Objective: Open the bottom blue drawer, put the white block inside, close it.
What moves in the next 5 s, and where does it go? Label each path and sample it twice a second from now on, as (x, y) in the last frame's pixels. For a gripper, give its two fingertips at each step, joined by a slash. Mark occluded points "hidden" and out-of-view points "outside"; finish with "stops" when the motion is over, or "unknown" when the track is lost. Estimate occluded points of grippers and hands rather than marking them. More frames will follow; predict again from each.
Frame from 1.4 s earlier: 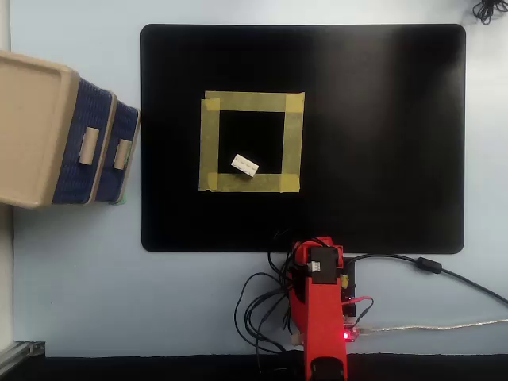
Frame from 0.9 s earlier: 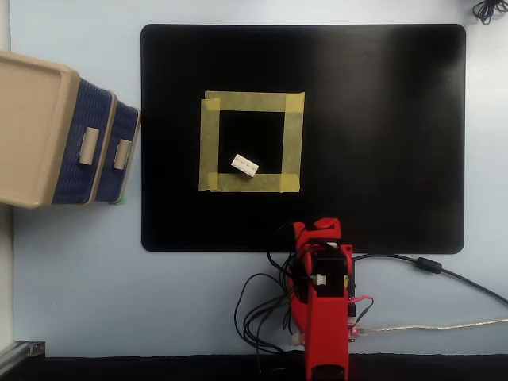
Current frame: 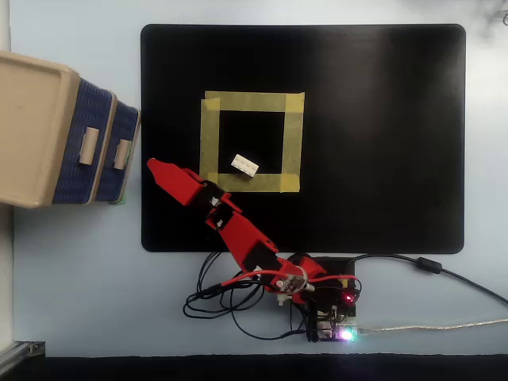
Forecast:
white block: (245, 165) (245, 165) (245, 165) (245, 165) (245, 165) (245, 165) hidden hidden (225, 156) (134, 157) (148, 153)
blue drawer with beige handle: (83, 144) (83, 144) (120, 154) (140, 160) (147, 162) stops
red robot gripper: (148, 161)/(154, 160) (113, 156)/(121, 155) (152, 166)/(160, 164) (181, 170)/(189, 170) (222, 171)/(232, 171) (233, 175)/(248, 164) (237, 174)/(250, 157) (240, 172)/(249, 159) (215, 161)/(231, 151) (113, 157)/(146, 160) (145, 160)/(172, 164)

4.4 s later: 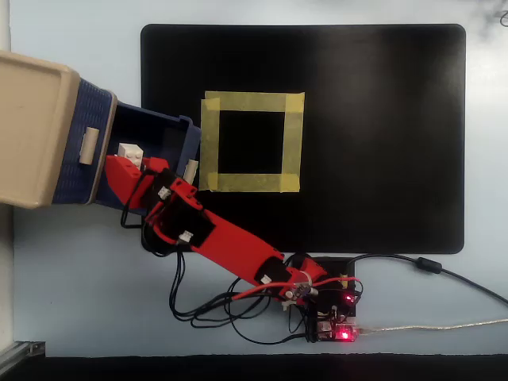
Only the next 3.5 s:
white block: (130, 157) (148, 155) (145, 148) (103, 139) hidden hidden hidden hidden
blue drawer with beige handle: (147, 162) (147, 162) (147, 162) (98, 148) (86, 144) stops
red robot gripper: (109, 157)/(143, 160) (130, 156)/(160, 160) (203, 179)/(220, 178) (125, 151)/(143, 156) (201, 144)/(212, 150) (242, 173)/(252, 177) (274, 211)/(284, 213) (306, 248)/(317, 248)

